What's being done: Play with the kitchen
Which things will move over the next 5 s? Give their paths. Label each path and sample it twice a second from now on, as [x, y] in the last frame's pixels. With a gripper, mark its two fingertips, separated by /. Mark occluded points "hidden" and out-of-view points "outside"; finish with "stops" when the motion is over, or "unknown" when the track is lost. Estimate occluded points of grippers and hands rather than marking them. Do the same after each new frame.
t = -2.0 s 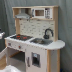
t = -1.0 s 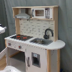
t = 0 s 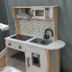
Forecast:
gripper: [4, 24]/[9, 25] [7, 23]/[12, 24] [12, 22]/[17, 23] [14, 21]/[19, 22] [16, 20]/[22, 21] [18, 19]/[24, 19] [20, 17]/[26, 18] [22, 16]/[28, 17] [27, 16]/[33, 17] [29, 17]/[34, 17] [29, 17]/[35, 17]

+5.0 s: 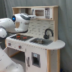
white toy microwave door: [42, 13] [42, 13] [42, 13] [42, 13] [41, 13] [41, 13] [40, 13] [40, 13] [40, 14] [40, 14] [41, 13]
gripper: [29, 17]/[35, 17] [30, 16]/[35, 16] [33, 16]/[33, 16] [32, 16]/[32, 16] [31, 16]/[31, 16] [31, 16]/[31, 16] [30, 16]/[30, 16] [30, 16]/[30, 16] [27, 16]/[33, 17] [23, 18]/[29, 19] [17, 21]/[23, 21]

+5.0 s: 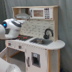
gripper: [17, 21]/[23, 21] [11, 24]/[17, 25] [5, 28]/[11, 28] [2, 31]/[8, 32] outside/[5, 35] outside/[2, 39] outside/[1, 43] outside outside outside/[0, 53] outside/[1, 56]

